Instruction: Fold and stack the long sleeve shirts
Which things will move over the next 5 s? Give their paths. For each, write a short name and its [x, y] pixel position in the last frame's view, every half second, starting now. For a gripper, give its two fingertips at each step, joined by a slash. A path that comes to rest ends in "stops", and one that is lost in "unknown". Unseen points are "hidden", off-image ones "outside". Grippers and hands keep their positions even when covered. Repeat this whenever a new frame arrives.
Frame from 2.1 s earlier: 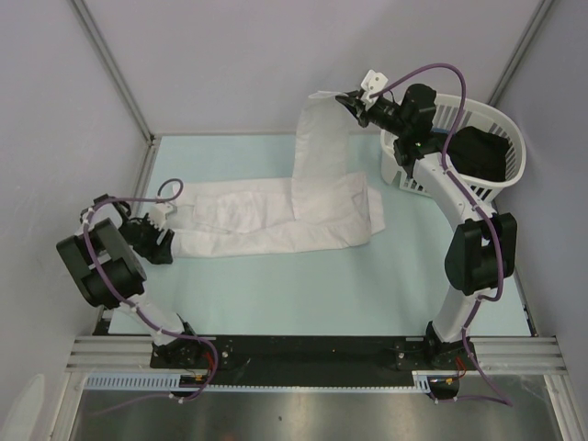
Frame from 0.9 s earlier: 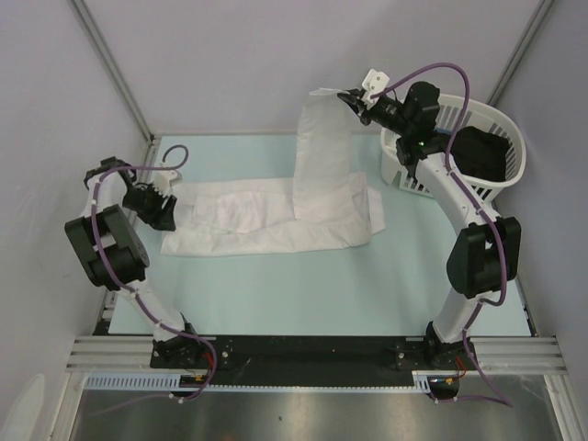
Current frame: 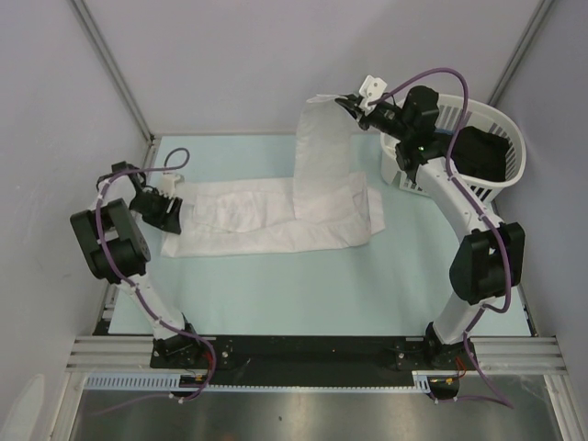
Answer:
white long sleeve shirt: [286, 202] [278, 209] [276, 212] [276, 212] [277, 210] [276, 208] [274, 212] stops
robot's left gripper: [169, 226]/[181, 231] [196, 103]/[220, 123] [272, 118]/[285, 147] [285, 137]/[285, 137] [280, 126]/[280, 126] [284, 121]/[284, 121] [263, 155]/[263, 155] [258, 193]/[258, 193] [267, 193]/[267, 193] [271, 186]/[271, 186] [263, 162]/[265, 173]
robot's right gripper: [335, 99]/[335, 99] [299, 120]/[299, 120] [292, 132]/[292, 132] [291, 143]/[291, 143] [339, 173]/[348, 163] [359, 228]/[363, 227] [368, 239]/[368, 239] [356, 222]/[371, 217] [304, 199]/[307, 170] [276, 203]/[276, 186] [277, 179]/[277, 179]

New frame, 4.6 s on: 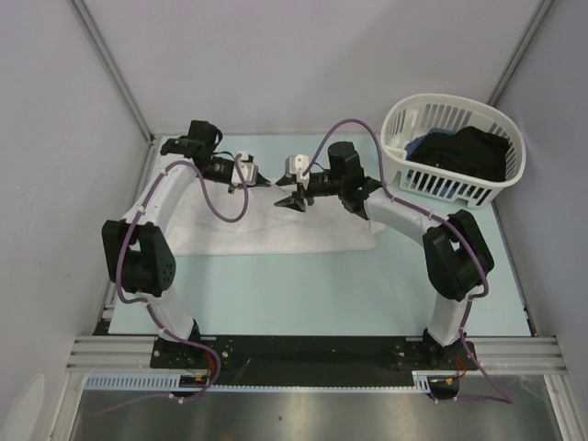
robot's left gripper: [271, 185]/[271, 185] [255, 154]/[262, 169] [247, 166]/[265, 154] [253, 191]/[269, 171] [261, 203]/[272, 188] [280, 160]/[280, 160] [286, 165]/[286, 165] [247, 195]/[247, 195] [219, 215]/[220, 215] [194, 210]/[212, 216] [198, 179]/[215, 193]
robot's right gripper: [275, 204]/[275, 186] [279, 176]/[279, 176] [273, 182]/[273, 182] [272, 183]/[272, 183] [272, 193]/[272, 193] [299, 195]/[315, 171] [342, 213]/[354, 204] [349, 221]/[358, 217] [351, 223]/[358, 219] [351, 217]/[358, 213] [334, 215]/[340, 212]

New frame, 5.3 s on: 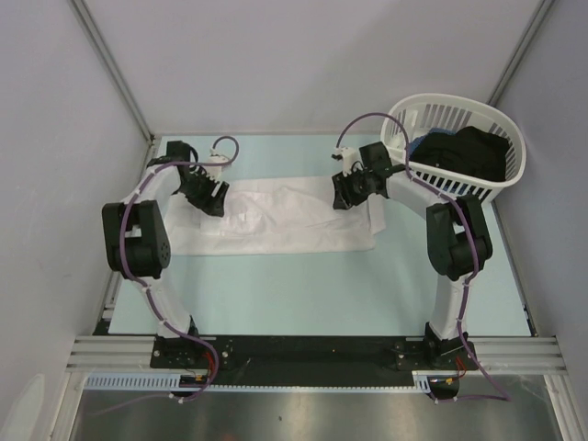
white long sleeve shirt: [272, 216] [272, 216] [272, 216] [272, 216] [272, 216] [267, 217] [254, 221] [246, 222] [250, 216] stops
robot's left gripper: [209, 205]/[223, 214] [200, 201]/[215, 210] [192, 202]/[207, 210] [185, 178]/[202, 188] [195, 179]/[206, 189] [188, 193]/[188, 193] [161, 221]/[161, 221] [164, 225]/[164, 226] [175, 232]/[185, 235] [185, 222]/[196, 225] [160, 237]/[172, 239]
robot's right gripper: [334, 207]/[342, 202] [326, 196]/[335, 191] [323, 201]/[323, 201] [327, 205]/[339, 197] [356, 231]/[366, 225] [367, 215]/[382, 216] [339, 236]/[350, 237] [338, 219]/[338, 219] [336, 173]/[348, 173] [330, 197]/[344, 202] [275, 243]/[288, 247]

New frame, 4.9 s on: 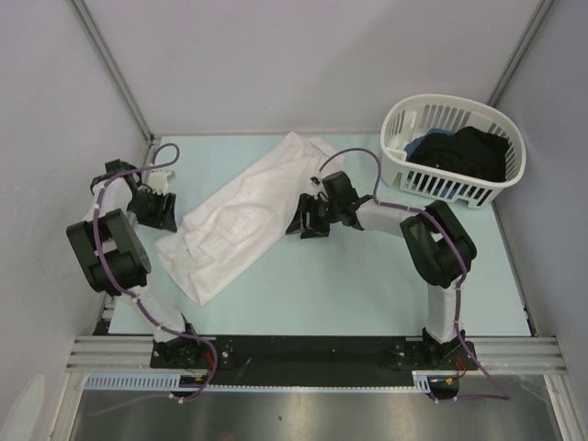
white long sleeve shirt: [251, 214] [251, 214] [251, 214] [251, 214] [275, 220] [299, 228] [309, 238] stops
robot's left gripper: [164, 228]/[176, 230] [158, 242]/[171, 245] [160, 245]/[174, 249] [160, 245]/[175, 250] [161, 244]/[175, 252] [209, 257]/[215, 273] [245, 267]/[244, 286] [258, 262]/[258, 281] [240, 257]/[245, 274] [231, 256]/[237, 272] [232, 270]/[235, 287]
robot's right gripper: [288, 232]/[301, 236] [251, 262]/[262, 266] [261, 264]/[267, 268] [242, 260]/[250, 265] [274, 259]/[274, 259] [344, 271]/[344, 271] [349, 264]/[360, 263] [323, 303]/[328, 292] [316, 323]/[319, 308] [319, 318]/[319, 318] [315, 328]/[315, 328]

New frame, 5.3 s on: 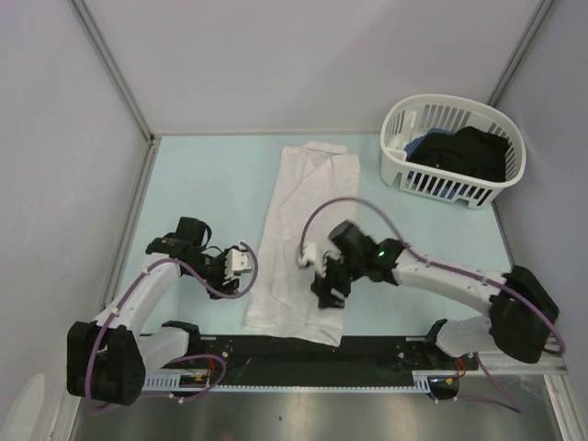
robot's left gripper: [241, 276]/[241, 295] [298, 272]/[294, 294] [313, 274]/[308, 294] [308, 286]/[305, 297] [306, 279]/[306, 279] [299, 256]/[299, 256] [299, 265]/[298, 282] [263, 296]/[248, 320] [256, 315]/[238, 335] [263, 312]/[246, 331] [258, 323]/[258, 323]
robot's right gripper: [319, 308]/[320, 287] [341, 262]/[348, 257] [343, 265]/[348, 264] [339, 252]/[344, 251] [340, 251]/[345, 251] [331, 252]/[335, 251] [335, 242]/[345, 240] [340, 335]/[330, 306] [335, 350]/[325, 332] [340, 350]/[328, 333] [329, 340]/[329, 340]

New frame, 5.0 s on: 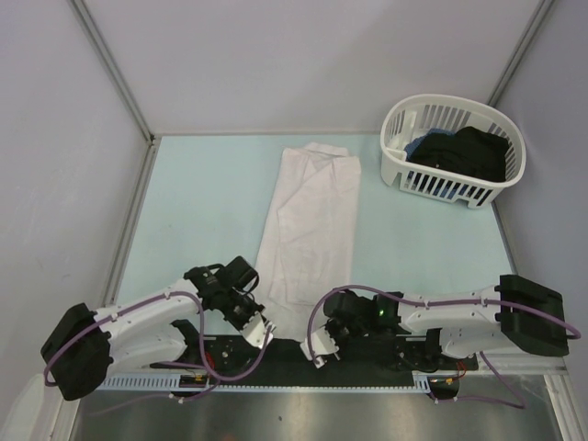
white long sleeve shirt: [308, 243] [309, 243] [311, 215] [311, 207] [311, 203] [311, 203] [311, 203] [311, 204] [312, 207] stops
robot's left gripper: [258, 323]/[258, 323] [264, 325]/[264, 325] [281, 232]/[281, 232] [286, 208]/[286, 208] [282, 196]/[283, 198] [260, 181]/[271, 194] [254, 237]/[267, 238] [260, 233]/[269, 234] [268, 250]/[270, 250] [261, 245]/[270, 245] [298, 234]/[307, 238]
robot's right gripper: [329, 340]/[329, 340] [334, 327]/[334, 327] [336, 227]/[336, 227] [343, 215]/[343, 215] [343, 201]/[344, 199] [355, 186]/[373, 177] [341, 233]/[358, 236] [339, 239]/[342, 241] [346, 254]/[346, 254] [347, 254]/[357, 259] [316, 233]/[329, 241]

